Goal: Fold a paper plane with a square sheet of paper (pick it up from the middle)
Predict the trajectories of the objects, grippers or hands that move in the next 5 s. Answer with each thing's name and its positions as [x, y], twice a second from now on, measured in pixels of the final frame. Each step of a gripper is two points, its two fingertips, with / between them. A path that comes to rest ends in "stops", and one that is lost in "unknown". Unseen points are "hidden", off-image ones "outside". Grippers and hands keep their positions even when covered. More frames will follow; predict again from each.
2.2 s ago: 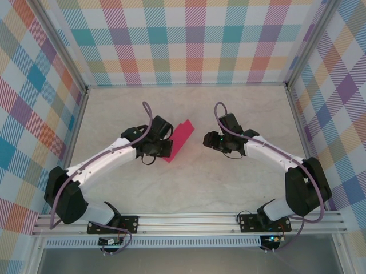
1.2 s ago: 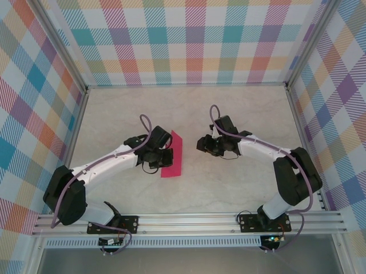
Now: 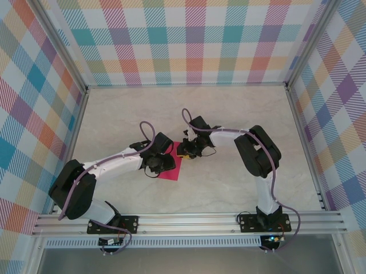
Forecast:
robot's right gripper: [177, 156]/[180, 157] [176, 155]/[180, 157] [178, 154]/[183, 156] [177, 161]/[182, 163] [175, 164]/[179, 166] [177, 163]/[178, 163] [179, 162]/[179, 162] [180, 162]/[180, 162] [179, 162]/[179, 162] [178, 161]/[180, 161] [179, 159]/[181, 159]

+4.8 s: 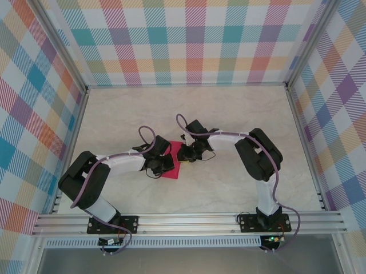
robot's left gripper: [171, 168]/[171, 168] [171, 168]/[172, 167] [171, 167]/[172, 167] [170, 163]/[171, 162] [167, 164]/[167, 164] [167, 160]/[168, 160] [167, 156]/[168, 156] stops
robot's right gripper: [178, 161]/[180, 161] [178, 159]/[179, 159] [178, 164]/[179, 164] [179, 163]/[179, 164] [179, 164]/[179, 164] [179, 164]/[179, 164] [179, 164]/[179, 164] [178, 164]/[179, 164] [171, 161]/[172, 161] [174, 172]/[174, 172] [176, 171]/[176, 171]

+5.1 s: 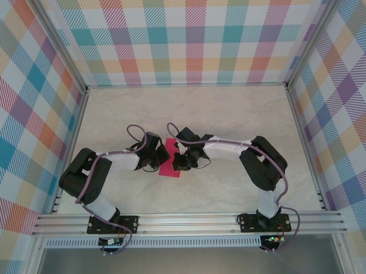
robot's left gripper: [168, 157]/[168, 157] [168, 157]/[168, 157] [168, 157]/[168, 157] [168, 157]/[168, 157] [168, 157]/[168, 157] [168, 157]/[168, 157] [168, 157]/[168, 157] [166, 158]/[167, 158] [154, 155]/[157, 153] [152, 159]/[159, 154] [159, 162]/[165, 157]
robot's right gripper: [175, 170]/[176, 170] [177, 175]/[178, 175] [179, 172]/[180, 172] [175, 171]/[176, 171] [183, 179]/[184, 179] [174, 169]/[175, 169] [177, 172]/[178, 172] [181, 176]/[182, 176] [182, 177]/[183, 177] [172, 156]/[177, 155] [176, 157]/[181, 157]

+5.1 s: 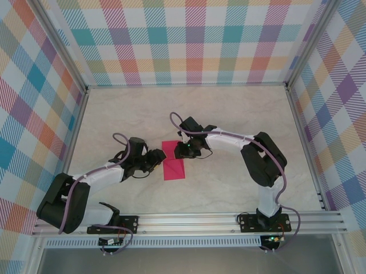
red sheet of paper: [173, 160] [173, 160] [173, 160] [173, 160] [173, 160] [168, 154] [148, 156] [147, 157] [161, 154] [170, 152] [173, 151]
robot's left gripper: [160, 163]/[166, 157] [164, 165]/[168, 161] [164, 164]/[168, 160] [165, 165]/[170, 161] [169, 161]/[172, 159] [166, 154]/[167, 154] [144, 143]/[145, 143] [160, 147]/[160, 147] [175, 154]/[179, 156] [184, 150]/[192, 152] [156, 149]/[167, 146]
robot's right gripper: [177, 157]/[182, 157] [175, 154]/[180, 153] [177, 163]/[180, 163] [180, 163]/[183, 163] [181, 162]/[184, 162] [188, 148]/[197, 149] [205, 144]/[221, 147] [217, 145]/[233, 150] [220, 147]/[237, 154] [218, 146]/[237, 155] [194, 154]/[210, 160]

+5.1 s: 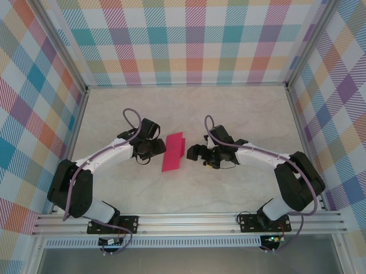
red sheet of paper: [173, 151] [173, 152] [174, 155] [175, 156] [176, 157] stops
robot's left gripper: [151, 153]/[162, 149] [147, 155]/[158, 149] [152, 155]/[161, 149] [166, 151]/[170, 148] [168, 156]/[170, 155] [169, 156]/[170, 155] [168, 154]/[171, 153] stops
robot's right gripper: [188, 158]/[203, 164] [177, 166]/[183, 169] [179, 167]/[180, 167] [184, 167]/[184, 167] [184, 168]/[187, 169] [184, 167]/[187, 169] [189, 171]/[189, 171] [189, 172]/[189, 172] [179, 166]/[179, 166] [177, 165]/[177, 165] [176, 164]/[176, 165]

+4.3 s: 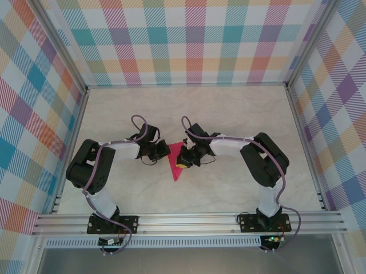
robot's left gripper: [168, 153]/[169, 153] [168, 153]/[169, 153] [168, 153]/[169, 153] [168, 153]/[169, 153] [169, 153]/[170, 153] [169, 153]/[169, 153] [164, 152]/[166, 151] [157, 155]/[159, 154] [171, 165]/[172, 165] stops

